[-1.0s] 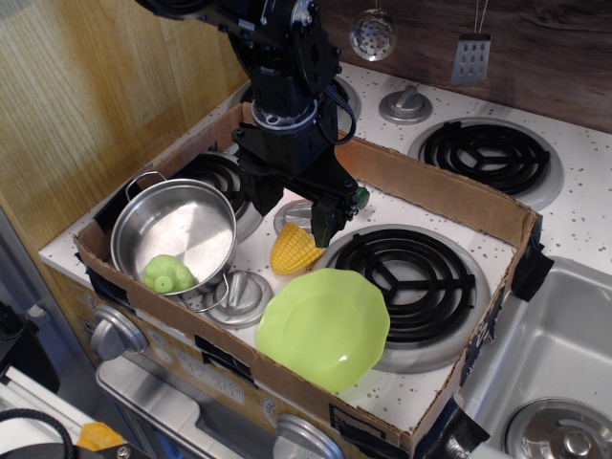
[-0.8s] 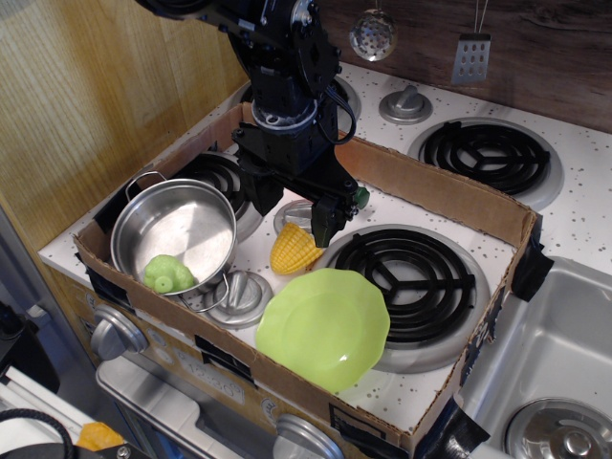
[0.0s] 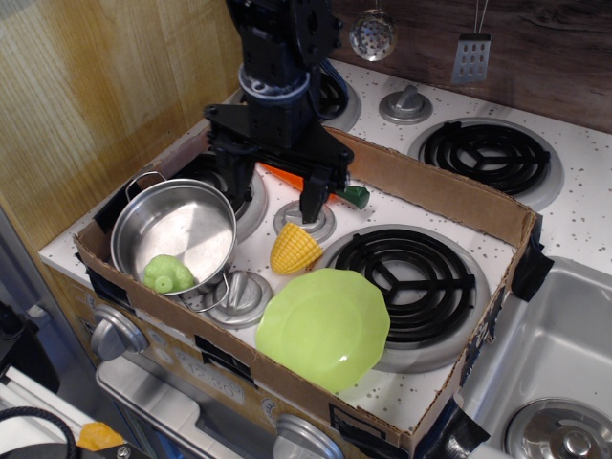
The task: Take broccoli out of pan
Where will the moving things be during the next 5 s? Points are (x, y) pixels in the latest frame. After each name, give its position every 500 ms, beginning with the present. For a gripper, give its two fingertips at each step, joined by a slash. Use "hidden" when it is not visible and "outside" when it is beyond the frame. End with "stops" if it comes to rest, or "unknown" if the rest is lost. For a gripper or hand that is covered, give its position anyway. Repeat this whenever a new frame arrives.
green toy broccoli: (168, 275) (168, 275) (168, 275) (168, 275) (168, 275) (173, 274) (180, 273) (168, 226) (213, 164) (313, 171) (403, 195)
black robot gripper: (235, 200)/(309, 222) (175, 210)/(254, 226) (128, 229)/(205, 243) (123, 252)/(197, 260) (128, 271)/(204, 275) (142, 277)/(208, 278) (155, 273)/(208, 275) (140, 224)/(198, 229) (185, 161)/(245, 169) (284, 168)/(345, 176) (371, 193)/(436, 199)

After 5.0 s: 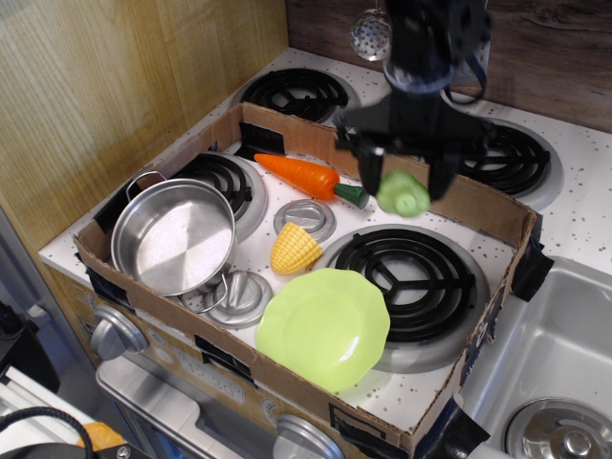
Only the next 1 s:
green toy broccoli: (403, 195) (428, 207) (453, 218)
black robot gripper: (371, 193)/(436, 199) (397, 206)/(460, 210) (423, 218)/(484, 221)

